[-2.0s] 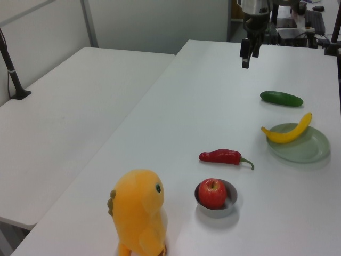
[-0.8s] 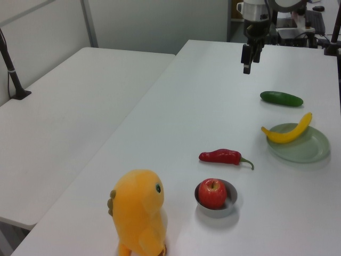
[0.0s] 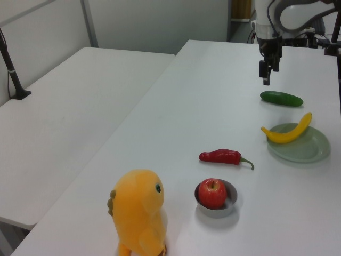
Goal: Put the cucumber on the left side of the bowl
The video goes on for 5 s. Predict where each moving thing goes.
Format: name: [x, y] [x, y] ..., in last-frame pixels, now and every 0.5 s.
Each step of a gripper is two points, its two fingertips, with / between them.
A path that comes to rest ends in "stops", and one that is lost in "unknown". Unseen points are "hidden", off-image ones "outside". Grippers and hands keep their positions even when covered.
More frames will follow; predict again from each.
green cucumber: [281, 99] [281, 99] [281, 99] [281, 99] [281, 99] [279, 97] [272, 86] [265, 86] [265, 96] [259, 101] [241, 107]
gripper: [276, 72]/[267, 84] [282, 71]/[273, 83] [281, 78]/[274, 90] [282, 86]/[276, 99] [279, 93]/[274, 103] [275, 95]/[272, 101] [267, 83]/[263, 89] [259, 83]/[255, 89] [259, 93]/[255, 99] [254, 96]/[249, 103] [237, 100]/[231, 107]

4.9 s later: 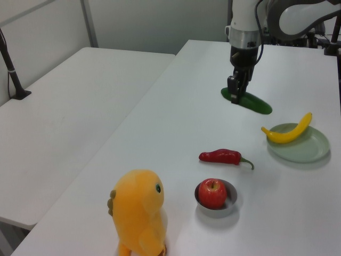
green cucumber: [247, 101] [225, 127] [210, 172] [209, 202] [208, 216] [206, 222] [206, 224] stops
gripper: [242, 96]/[236, 102] [218, 122]/[211, 128] [202, 158]/[195, 165] [201, 190]/[194, 201] [200, 210]/[195, 221] [199, 208]/[193, 220] [200, 198]/[189, 218] [193, 171]/[182, 190] [198, 124]/[187, 141] [239, 79]/[230, 93] [251, 66]/[240, 77]

